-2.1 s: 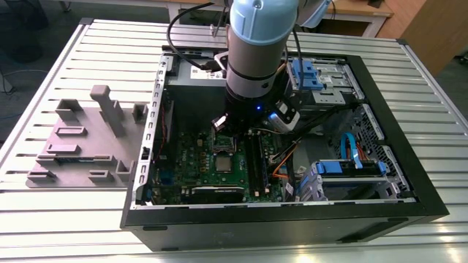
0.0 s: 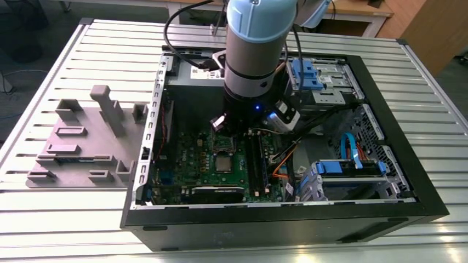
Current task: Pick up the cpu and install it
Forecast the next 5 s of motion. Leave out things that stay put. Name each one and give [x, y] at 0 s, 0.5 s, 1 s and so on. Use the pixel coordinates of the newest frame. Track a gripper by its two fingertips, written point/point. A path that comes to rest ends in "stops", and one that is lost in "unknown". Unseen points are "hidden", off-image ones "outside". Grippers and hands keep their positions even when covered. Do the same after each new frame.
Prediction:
gripper: [240, 140]/[240, 140] [241, 141]/[240, 141] [241, 143]/[241, 143] [241, 145]/[241, 145] [241, 147]/[241, 148] [242, 150]/[241, 150] [242, 153]/[242, 153] [242, 156]/[242, 156] [242, 158]/[242, 158] stops

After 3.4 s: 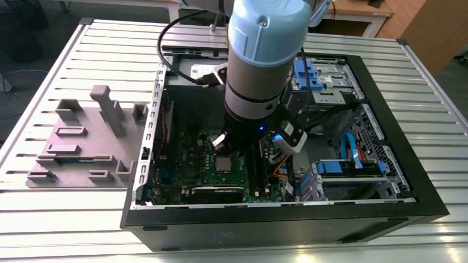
metal CPU socket load plate: [223, 148] [223, 149] [223, 150] [223, 151] [223, 152] [223, 156] [223, 163] stops

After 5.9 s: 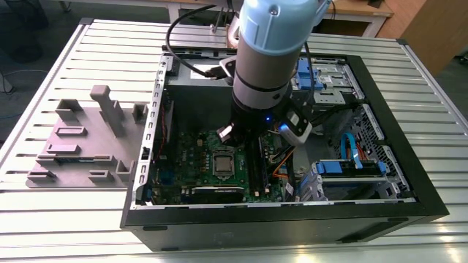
gripper: [247, 149]/[247, 149] [247, 147]/[247, 147] [247, 144]/[246, 144] [247, 142]/[246, 142] stops

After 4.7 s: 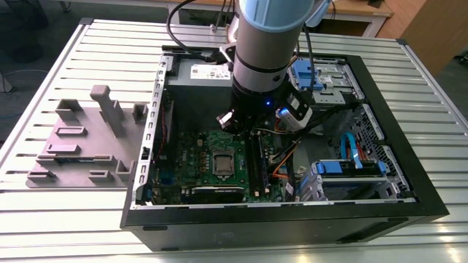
gripper: [247, 137]/[247, 138] [246, 140]/[246, 140] [244, 142]/[243, 142] [240, 144]/[240, 144] [233, 149]/[233, 149] [229, 153]/[229, 153] [227, 153]/[227, 153] [227, 153]/[227, 153] [227, 152]/[227, 153] [227, 150]/[227, 150] [227, 149]/[227, 149]

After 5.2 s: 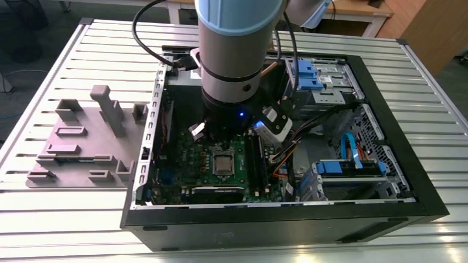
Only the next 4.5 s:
gripper: [227, 148]/[227, 149] [227, 148]/[227, 149] [228, 148]/[228, 148] [231, 148]/[230, 148] [234, 146]/[234, 146] [236, 143]/[236, 144] [237, 140]/[237, 140] [237, 139]/[236, 139] [237, 136]/[236, 136] [237, 133]/[237, 133]

